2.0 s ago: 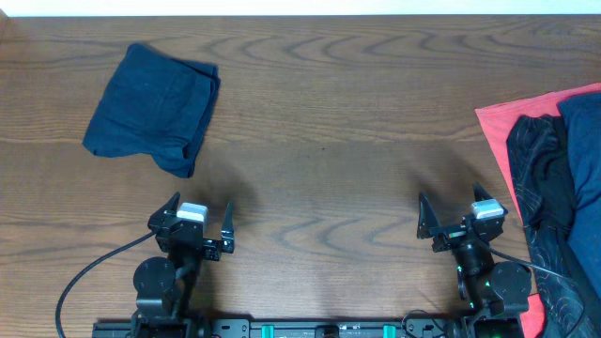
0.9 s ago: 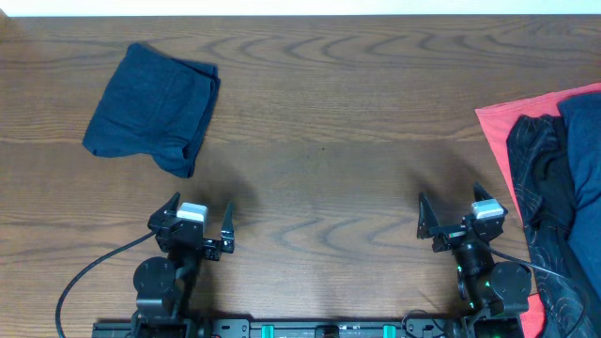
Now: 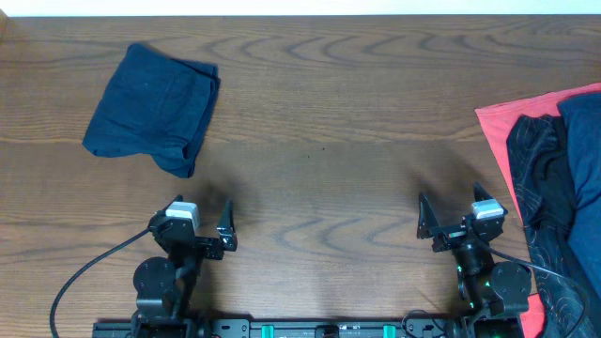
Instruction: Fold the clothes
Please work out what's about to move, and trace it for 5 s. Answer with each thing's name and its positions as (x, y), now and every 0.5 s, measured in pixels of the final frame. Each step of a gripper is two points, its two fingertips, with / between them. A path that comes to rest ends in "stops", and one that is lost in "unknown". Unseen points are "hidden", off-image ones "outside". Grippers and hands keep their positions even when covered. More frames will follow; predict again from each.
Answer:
dark blue shorts: (587, 178) (587, 178) (587, 178) (587, 178) (587, 178) (587, 178) (587, 178) (588, 173) (584, 146) (478, 121) (380, 155)
robot's left gripper: (184, 196)/(231, 201) (199, 196)/(243, 206) (200, 183)/(245, 188) (206, 148)/(250, 143) (211, 146)/(254, 141) (211, 142)/(254, 137) (211, 141)/(254, 137) (211, 142)/(254, 137) (211, 142)/(254, 137) (198, 141)/(244, 136) (182, 148)/(232, 143)
robot's right gripper: (422, 194)/(471, 185) (411, 199)/(458, 182) (415, 176)/(461, 162) (426, 133)/(471, 141) (553, 74)/(588, 97) (565, 106)/(598, 125) (579, 130)/(599, 143) (586, 137)/(586, 137) (584, 66)/(584, 66) (384, 84)/(384, 84) (307, 127)/(339, 115)

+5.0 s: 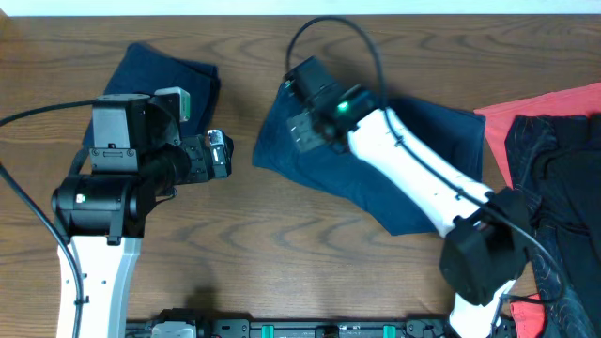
dark blue shorts: (380, 155) (380, 154) (384, 154) (394, 156) (387, 158) (350, 166) (333, 171) (333, 170) (333, 170) (333, 170) (348, 163)
robot's left gripper: (182, 148)/(232, 143) (259, 146)/(280, 148) (275, 179)/(276, 179) (239, 180)/(242, 180) (302, 154)/(308, 155) (266, 183)/(267, 183) (246, 174)/(247, 174) (247, 176)/(253, 175) (245, 110)/(275, 110) (229, 120)/(259, 118) (229, 109)/(260, 109)
robot's right gripper: (307, 127)/(339, 115) (450, 117)/(452, 118) (448, 182)/(450, 184) (474, 163)/(479, 165) (438, 133)/(442, 135) (443, 152)/(447, 154) (422, 203)/(422, 203) (471, 151)/(479, 156) (446, 119)/(465, 127) (422, 133)/(427, 134) (447, 113)/(447, 113)

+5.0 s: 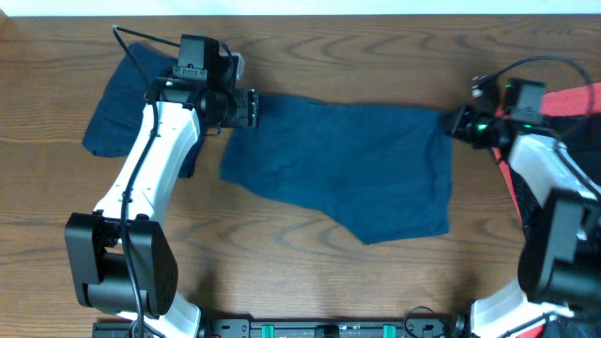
dark blue shorts: (348, 163) (370, 159) (383, 157) (379, 153) (368, 155) (352, 191) (365, 174) (386, 144) (367, 182) (356, 181) (348, 166)
robot's left gripper: (229, 109)/(260, 109) (259, 90)/(289, 92) (281, 100)/(288, 100) (273, 91)/(274, 91) (245, 121)/(246, 121) (226, 193)/(227, 193) (228, 171)/(229, 171) (206, 117)/(208, 118) (136, 142)/(138, 143) (221, 21)/(226, 21) (197, 67)/(233, 68)
robot's right gripper: (447, 113)/(447, 113) (467, 107)/(467, 107) (467, 113)/(467, 113) (473, 114)/(473, 114) (486, 126)/(486, 126) (485, 204)/(485, 204) (501, 174)/(501, 174) (565, 112)/(565, 112) outside (512, 15)/(514, 16) (475, 66)/(499, 80)

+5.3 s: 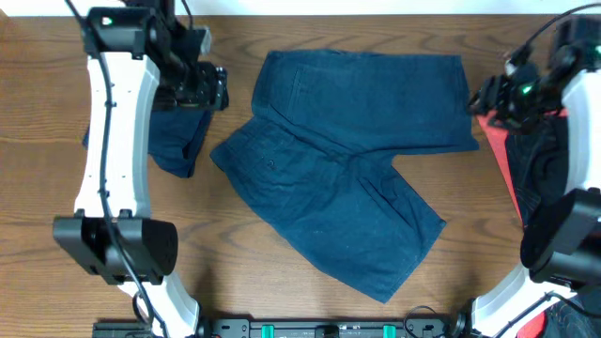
dark blue shorts: (344, 158) (344, 158) (344, 158) (344, 158) (345, 158) (346, 159) (346, 159) (346, 159) (342, 175) (336, 178) (333, 180)
robot's left gripper: (188, 104)/(226, 105) (214, 163)/(241, 162) (226, 195)/(227, 195) (224, 206)/(227, 206) (212, 168)/(239, 166) (222, 182)/(231, 181) (220, 202)/(226, 201) (216, 173)/(239, 169) (225, 220)/(226, 219) (214, 213)/(215, 213) (203, 216)/(217, 214)
robot's right gripper: (462, 112)/(485, 123) (436, 153)/(457, 163) (432, 143)/(452, 151) (438, 141)/(439, 141) (441, 144)/(445, 147) (432, 121)/(449, 128) (435, 122)/(451, 128) (433, 126)/(451, 133) (440, 118)/(460, 125) (434, 134)/(435, 134) (462, 137)/(468, 140)

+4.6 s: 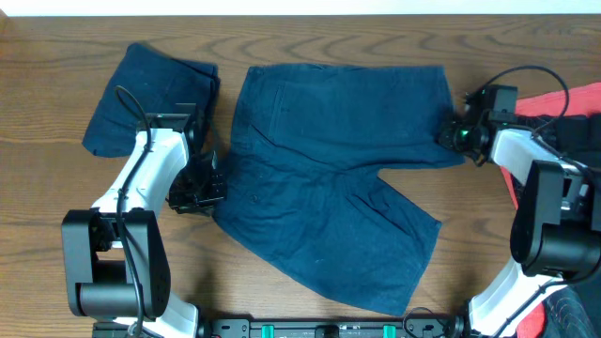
dark blue shorts: (334, 178) (333, 181) (332, 182) (338, 179) (350, 175) (358, 174) (358, 174) (358, 174) (356, 175) (352, 178) (348, 181)
robot's left gripper: (211, 214)/(212, 213) (205, 216)/(219, 214) (226, 179)/(240, 176) (229, 177)/(244, 175) (223, 185)/(245, 182) (222, 222)/(247, 218) (235, 222)/(236, 221) (235, 220)/(236, 220) (235, 222)/(236, 222) (230, 243)/(232, 242) (216, 216)/(241, 209)
robot's right gripper: (442, 136)/(442, 136) (459, 129)/(470, 135) (397, 182)/(406, 185) (422, 209)/(422, 209) (457, 175)/(463, 178) (435, 182)/(450, 190) (438, 206)/(458, 217) (442, 255)/(457, 269) (444, 252)/(444, 252) (467, 162)/(472, 166) (418, 129)/(418, 129)

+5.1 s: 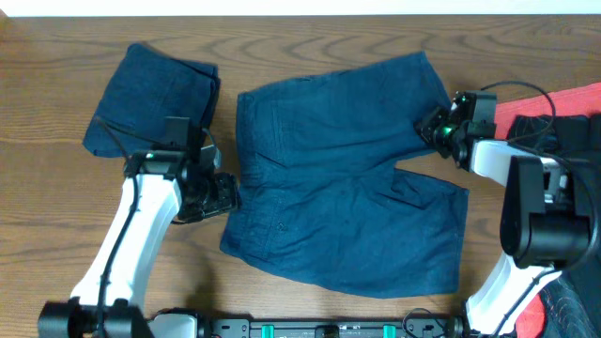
dark blue shorts: (347, 181) (340, 170) (337, 166) (337, 166) (337, 166) (337, 165) stops
robot's left gripper: (214, 209)/(241, 202) (213, 206)/(240, 199) (209, 220)/(241, 211) (210, 250)/(242, 241) (230, 259)/(246, 252) (237, 244)/(238, 244) (237, 235)/(237, 234) stops
robot's right gripper: (416, 124)/(416, 124) (374, 91)/(375, 91) (473, 92)/(482, 104) (458, 206)/(472, 219) (437, 206)/(451, 219) (442, 231)/(456, 245) (429, 265)/(439, 277) (431, 261)/(442, 274) (431, 256)/(443, 271) (434, 255)/(442, 267) (440, 264)/(441, 265)

